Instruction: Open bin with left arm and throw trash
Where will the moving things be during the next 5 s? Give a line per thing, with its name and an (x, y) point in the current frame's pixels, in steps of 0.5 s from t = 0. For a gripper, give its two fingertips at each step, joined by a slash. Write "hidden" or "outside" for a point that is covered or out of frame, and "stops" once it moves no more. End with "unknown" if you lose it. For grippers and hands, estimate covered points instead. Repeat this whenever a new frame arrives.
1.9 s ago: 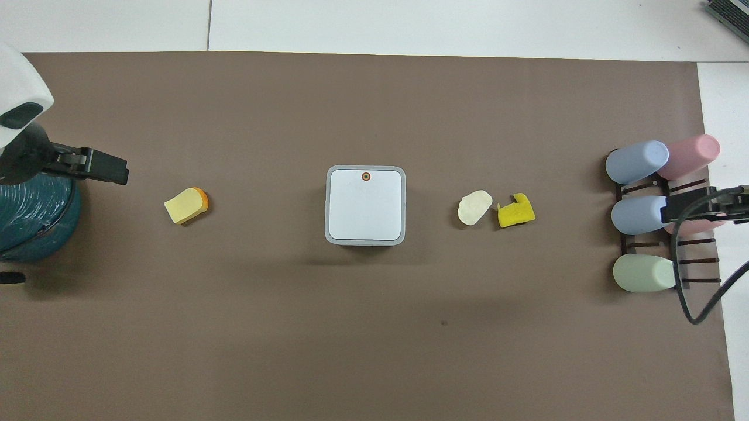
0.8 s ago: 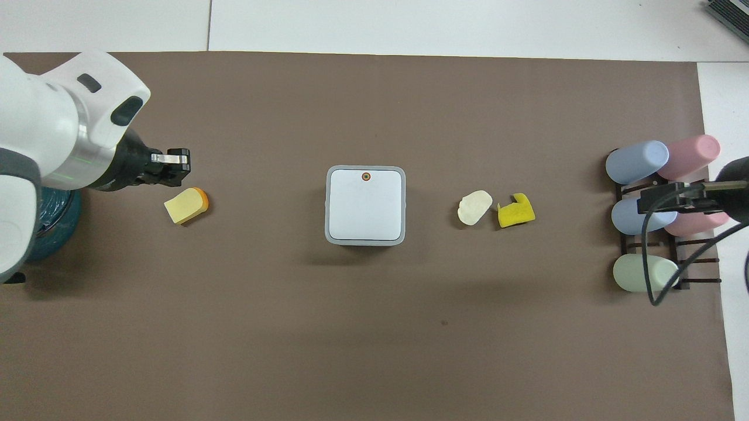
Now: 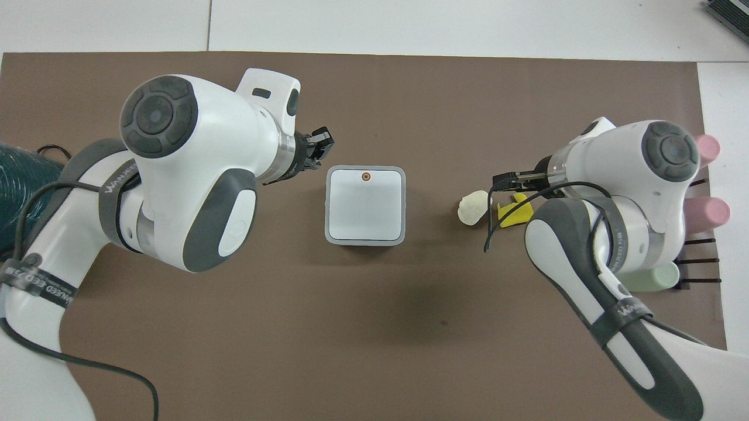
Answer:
white bin lid: (365, 205) (365, 205) (365, 205) (365, 215) (365, 230) stops
pale yellow wedge with orange crust: hidden hidden hidden hidden (187, 206) (187, 206) (187, 206) (187, 206) (187, 207) (184, 203) (206, 175)
bright yellow scrap: (516, 212) (516, 212) (516, 212) (516, 212) (517, 210) (512, 186) (416, 168) (370, 189) (369, 207) stops
robot's left gripper: (315, 159)/(314, 160) (353, 180)/(352, 180) (362, 185)/(362, 185) (312, 157)/(311, 158) (224, 129)/(214, 133) (202, 151)/(155, 155) (203, 196)/(161, 197) (209, 206)/(168, 211) (206, 198)/(170, 206) (189, 198)/(184, 200) (208, 167)/(203, 169)
robot's right gripper: (541, 184)/(499, 185) (540, 193)/(500, 193) (550, 205)/(511, 210) (542, 209)/(505, 215) (527, 211)/(520, 212) (537, 189)/(536, 189) (426, 166)/(425, 166) (381, 192)/(380, 192) (393, 205)/(372, 201) (450, 170)/(405, 159) (535, 169)/(492, 169)

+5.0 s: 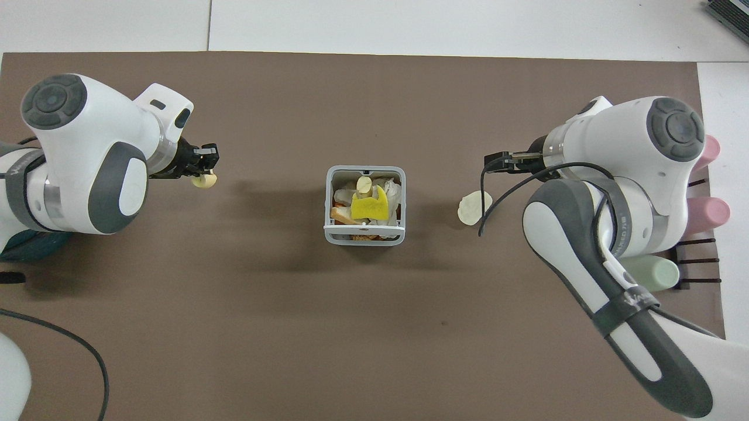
pale yellow wedge with orange crust: (200, 174) (313, 182) (354, 195) hidden hidden hidden hidden (357, 194) stops
cream white scrap: (474, 207) (474, 207) (474, 207) (476, 207) (479, 201) (482, 197) (483, 195) (478, 189) (440, 174) (368, 178) (358, 197)
robot's left gripper: (205, 170)/(200, 171) (318, 174)/(314, 176) (361, 186)/(357, 188) (368, 197)/(365, 199) (371, 197)/(363, 201) (379, 196)/(359, 206) (385, 185)/(344, 206) (371, 173)/(327, 196) (271, 143)/(221, 165) (144, 137)/(85, 147) (88, 141)/(26, 140)
robot's right gripper: (533, 167)/(490, 167) (519, 199)/(482, 200) (502, 211)/(473, 211) (482, 210)/(478, 210) (485, 203)/(483, 203) (489, 199)/(487, 199) (489, 199)/(487, 199) (489, 198)/(487, 198) (450, 171)/(448, 170) (371, 183)/(370, 183) (369, 197)/(367, 197)

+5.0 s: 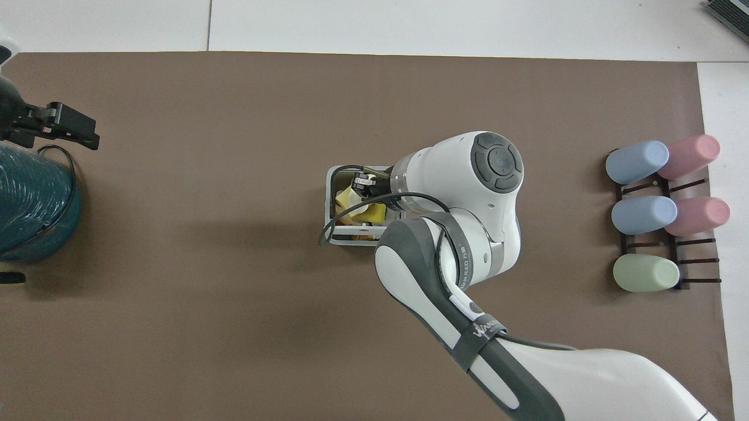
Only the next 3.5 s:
robot's left gripper: (90, 141)/(28, 140) (82, 140)/(20, 137) (94, 140)/(33, 136) (89, 141)/(28, 137) (90, 161)/(28, 155) (101, 200)/(40, 194) (116, 184)/(54, 181) (79, 179)/(16, 181)
robot's right gripper: (369, 197)/(367, 196) (369, 200)/(368, 199) (379, 203)/(354, 195) (387, 208)/(349, 196) (481, 174)/(432, 161) (635, 180)/(574, 173) outside/(682, 212) (732, 217)/(663, 212)

